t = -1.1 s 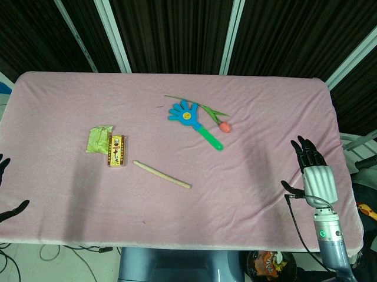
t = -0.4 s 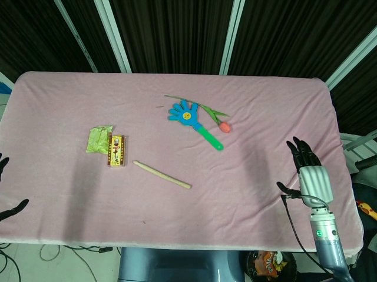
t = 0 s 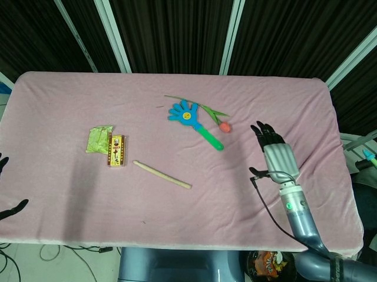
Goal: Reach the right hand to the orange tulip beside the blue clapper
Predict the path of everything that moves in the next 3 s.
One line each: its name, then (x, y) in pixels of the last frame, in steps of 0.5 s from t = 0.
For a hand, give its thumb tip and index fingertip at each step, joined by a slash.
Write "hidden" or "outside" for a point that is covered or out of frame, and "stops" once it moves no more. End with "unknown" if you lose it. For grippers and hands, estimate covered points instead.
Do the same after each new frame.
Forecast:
orange tulip with green stem: (210, 112) (210, 112) (210, 112) (211, 113) (210, 112) (206, 107) (236, 122)
right robot hand: (250, 168)/(252, 126) (223, 142)/(221, 110) (219, 135)/(218, 115) (222, 134)/(221, 121) (223, 130)/(222, 123) (220, 126)/(221, 120) (255, 148)/(256, 143)

